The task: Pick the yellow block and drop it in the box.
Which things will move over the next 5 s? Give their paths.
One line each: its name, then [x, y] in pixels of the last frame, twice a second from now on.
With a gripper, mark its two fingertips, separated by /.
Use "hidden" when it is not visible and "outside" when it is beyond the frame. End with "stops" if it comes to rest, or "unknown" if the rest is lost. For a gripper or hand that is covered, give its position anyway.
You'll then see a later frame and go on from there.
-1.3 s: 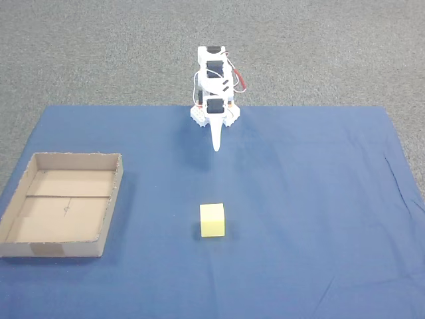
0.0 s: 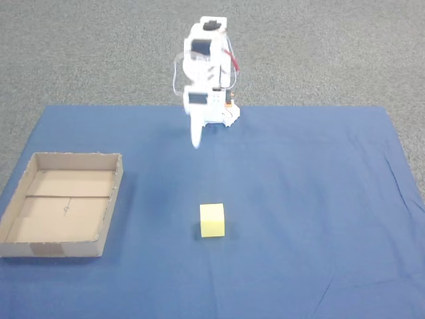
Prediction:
yellow block: [212, 220] [213, 217] [214, 214] [195, 196] [96, 120] [57, 163] [74, 192] [85, 199] stops
white robot gripper: [196, 147]/[197, 144] [200, 174]/[200, 168] [203, 201]/[203, 193] [185, 204]/[187, 197] [78, 113]/[94, 115] [41, 160]/[55, 157] [52, 186]/[59, 182] [125, 126]/[129, 125] [199, 124]/[201, 122] [217, 151]/[217, 148] [214, 151]/[214, 148]

